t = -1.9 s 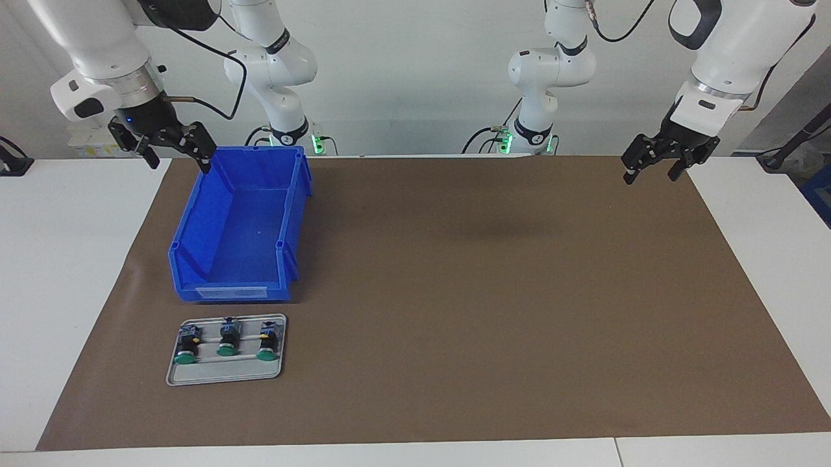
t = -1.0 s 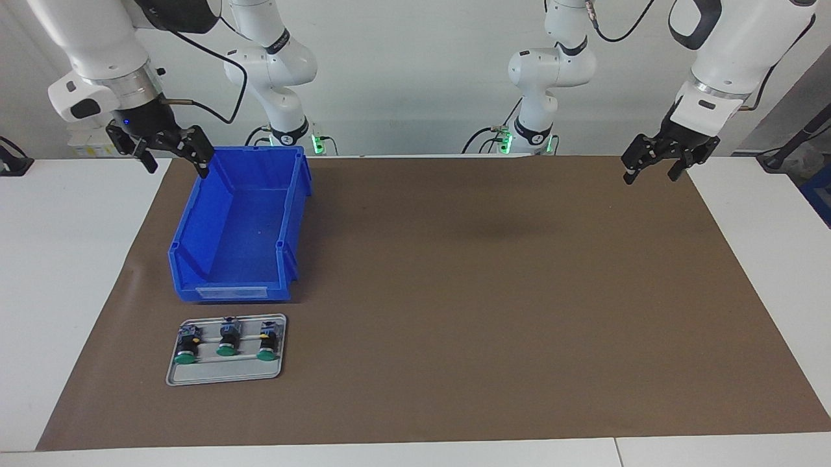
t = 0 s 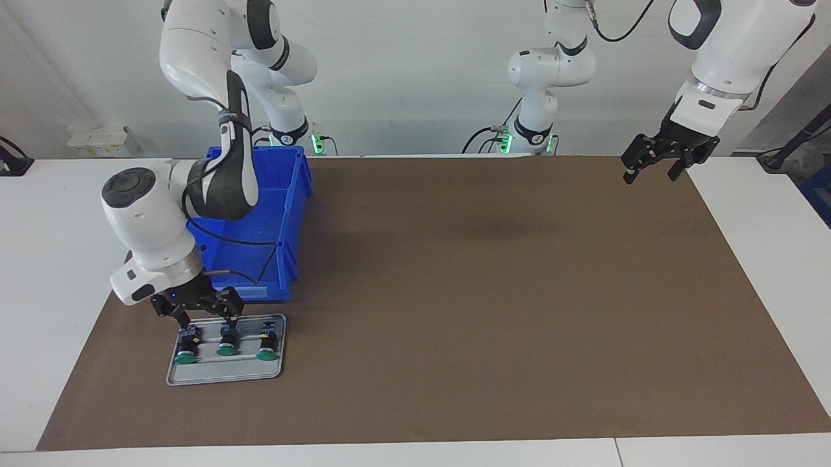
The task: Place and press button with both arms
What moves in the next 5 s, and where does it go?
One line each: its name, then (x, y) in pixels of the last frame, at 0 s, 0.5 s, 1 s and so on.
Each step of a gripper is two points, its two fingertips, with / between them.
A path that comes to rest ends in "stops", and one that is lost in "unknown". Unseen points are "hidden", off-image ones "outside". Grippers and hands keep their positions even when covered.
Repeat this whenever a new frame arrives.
green push button: (229, 339) (229, 339) (228, 339) (215, 339) (203, 329) (303, 291) (380, 271) (436, 260) (474, 255) (483, 256) (487, 257)
robot's right gripper: (187, 323)/(231, 324) (202, 329)/(242, 327) (214, 336)/(237, 335) (215, 337)/(229, 337) (210, 314)/(219, 323) (317, 280)/(321, 291) (404, 255)/(406, 266) (459, 253)/(461, 263) (476, 254)/(477, 263) (482, 253)/(483, 262) (483, 243)/(490, 262)

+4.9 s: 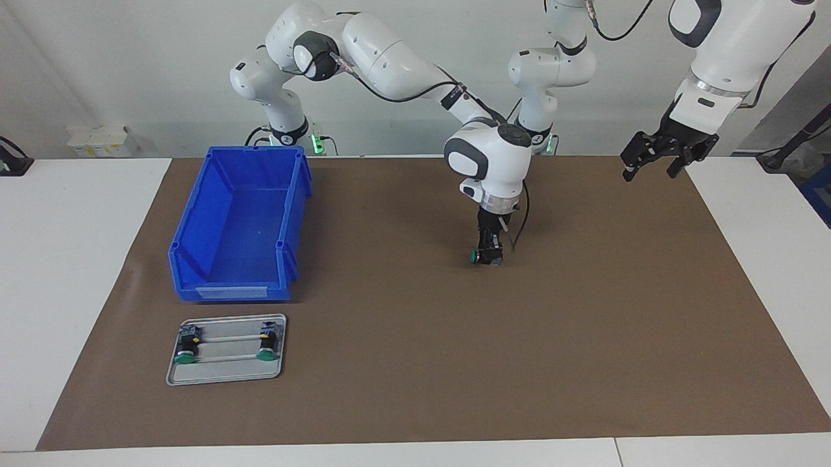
robot's left gripper: (630, 177)/(672, 173) (629, 176)/(670, 172) (616, 174)/(659, 175) (607, 178)/(650, 196) (591, 173)/(619, 200) (576, 189)/(587, 208) (534, 221)/(544, 243) (502, 234)/(513, 259) (491, 233)/(502, 261) (478, 236)/(488, 263) (470, 245)/(480, 272)
robot's right gripper: (482, 247)/(487, 263) (468, 234)/(483, 259) (364, 236)/(390, 259) (233, 218)/(269, 235) (157, 173)/(200, 183) (158, 159)/(206, 165) (162, 160)/(210, 165) (174, 159)/(222, 162) stops

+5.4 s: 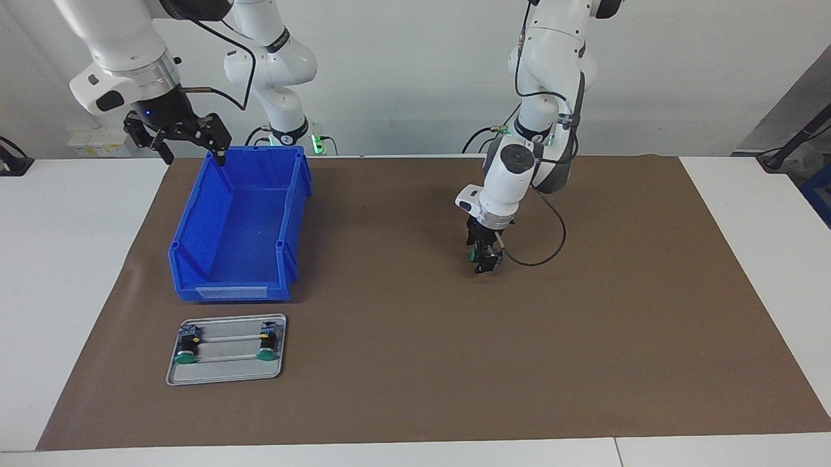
green push button: (487, 257) (487, 257) (487, 256) (488, 254) (491, 255) (495, 257) (500, 259) (520, 254) (536, 250) (539, 251) (529, 256)
robot's left gripper: (469, 246)/(478, 272) (470, 251)/(475, 269) (471, 258)/(473, 264) (473, 260)/(473, 261) (475, 263)/(475, 263) (478, 267)/(478, 267) (484, 269)/(484, 269) (497, 262)/(498, 263) (516, 257)/(516, 257) (518, 258)/(518, 258) (503, 262)/(503, 263)

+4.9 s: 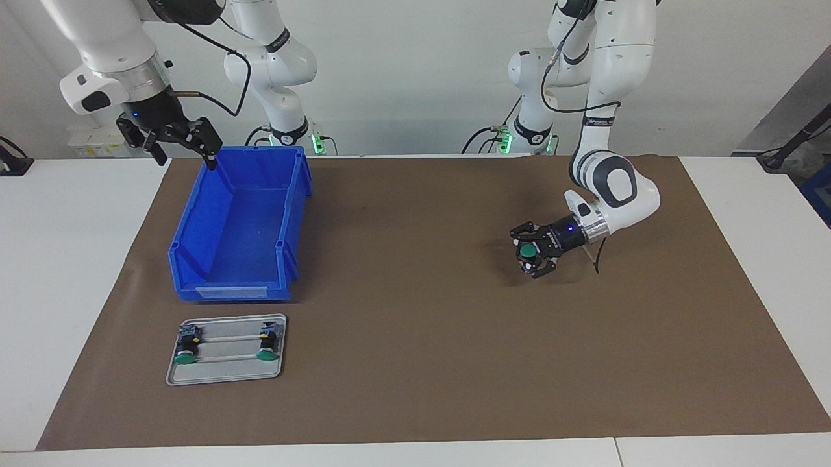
green push button: (531, 256) (521, 257) (510, 259) (499, 261) stops
robot's left gripper: (508, 262)/(509, 263) (486, 266)/(486, 266) (476, 269)/(476, 269) (478, 269)/(478, 270) (476, 265)/(481, 273) (475, 263)/(483, 275) (475, 262)/(483, 276) (476, 259)/(483, 273) (483, 256)/(490, 267) (481, 250)/(492, 269) (483, 245)/(499, 272)

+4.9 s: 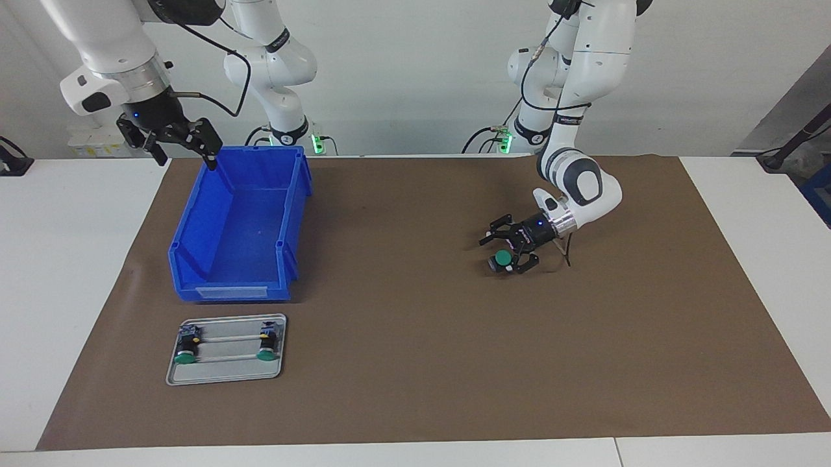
robot's left gripper: (483, 246)/(498, 272) (482, 244)/(498, 271) (484, 243)/(500, 270) (510, 240)/(525, 267) (564, 236)/(578, 266) (588, 213)/(612, 242) (550, 224)/(558, 227) (521, 231)/(521, 231) (509, 241)/(510, 241) (501, 249)/(502, 249) (499, 251)/(499, 251)

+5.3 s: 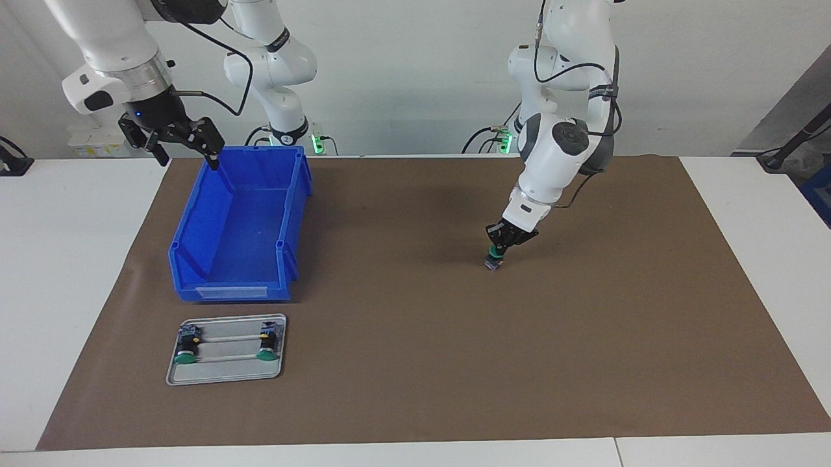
green push button: (495, 257) (495, 256) (495, 256) (495, 256) (495, 256) (495, 256) (495, 256) (495, 256) (493, 257) (477, 260) (454, 262)
robot's left gripper: (499, 253)/(500, 253) (497, 253)/(502, 253) (503, 240)/(524, 238) (564, 221)/(595, 220) (610, 191)/(650, 190) (621, 184)/(661, 181) (620, 184)/(660, 181) (619, 191)/(659, 188) (625, 199)/(668, 197) (611, 211)/(654, 210) (613, 207)/(655, 206)
robot's right gripper: (167, 162)/(214, 166) (167, 162)/(214, 166) (167, 162)/(214, 166) (174, 173)/(222, 176) (301, 204)/(345, 209) (436, 240)/(473, 251) (481, 247)/(516, 255) (482, 249)/(511, 256) (487, 251)/(504, 255) (483, 257)/(498, 261) (393, 251)/(411, 255)

